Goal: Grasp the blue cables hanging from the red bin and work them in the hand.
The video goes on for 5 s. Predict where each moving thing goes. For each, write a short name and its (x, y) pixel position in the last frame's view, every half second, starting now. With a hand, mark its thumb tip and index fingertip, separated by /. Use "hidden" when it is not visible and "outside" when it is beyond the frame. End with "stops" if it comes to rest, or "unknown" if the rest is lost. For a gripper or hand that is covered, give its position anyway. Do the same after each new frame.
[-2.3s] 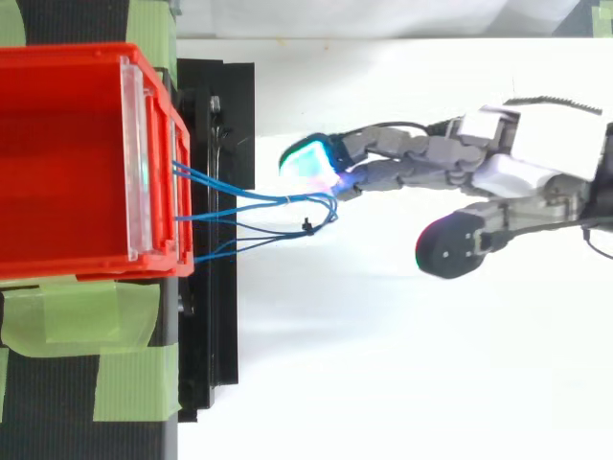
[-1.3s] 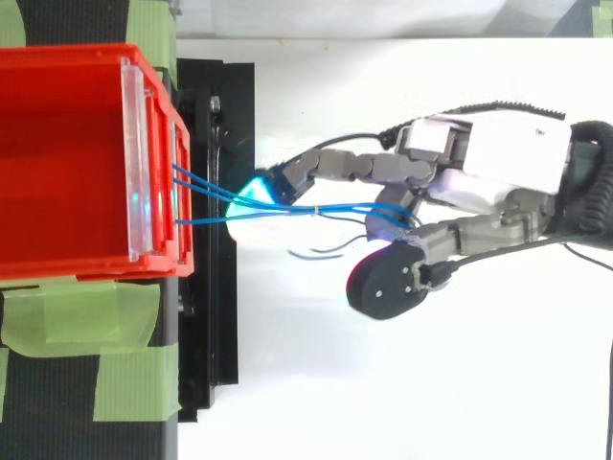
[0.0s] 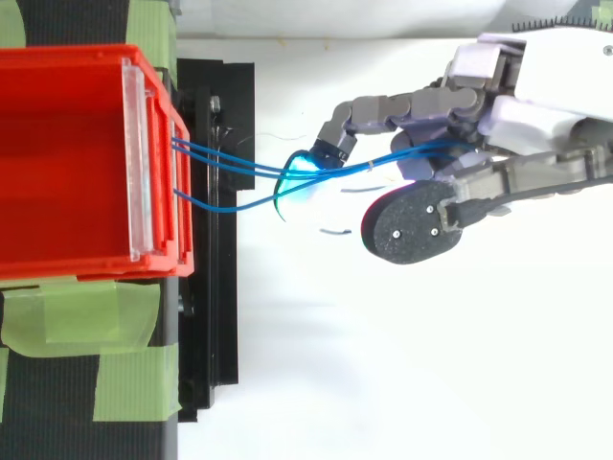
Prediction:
blue cable bundle: (337, 172) (342, 161) (340, 127) (339, 121) (339, 123) (339, 123) (337, 121) (347, 161) (349, 172) (337, 117) (334, 106)
robot hand: (374, 232)/(287, 207) (351, 223)/(288, 217) (347, 142)/(300, 151) (342, 129)/(301, 134) (335, 138)/(298, 133) (330, 159)/(299, 134) (321, 169)/(286, 142) (327, 203)/(318, 194) (331, 194)/(339, 195) (312, 109)/(335, 148) (305, 116)/(312, 119)

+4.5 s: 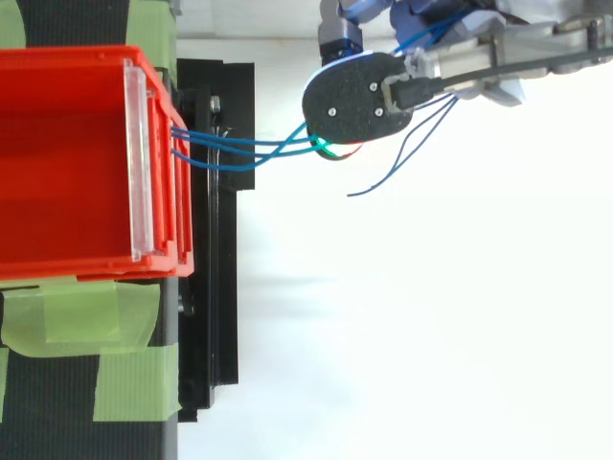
blue cable bundle: (337, 117) (334, 106) (331, 98) (329, 136) (329, 169) (327, 171) (324, 164) (324, 163) (324, 159) (326, 172) (326, 173)
robot hand: (312, 109)/(335, 148) (305, 116)/(312, 119) (303, 129)/(296, 104) (305, 186)/(285, 152) (298, 212)/(278, 190) (294, 212)/(268, 193) (290, 217)/(260, 191) (283, 213)/(260, 191) (287, 205)/(259, 189) (293, 216)/(269, 202) (288, 222)/(272, 205)

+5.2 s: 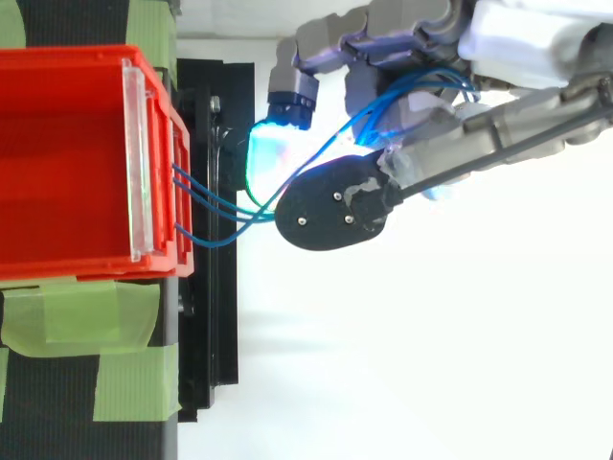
blue cable bundle: (326, 167) (327, 178) (328, 184) (327, 187) (326, 190) (324, 193) (328, 197) (336, 203) (346, 211) (348, 225) (347, 232)
robot hand: (284, 218)/(270, 201) (308, 214)/(271, 212) (313, 221)/(271, 219) (307, 229)/(270, 219) (301, 234)/(269, 216) (295, 239)/(268, 214) (296, 240)/(271, 214) (300, 237)/(275, 217) (297, 244)/(283, 229) (286, 274)/(287, 253) (284, 292)/(286, 263)

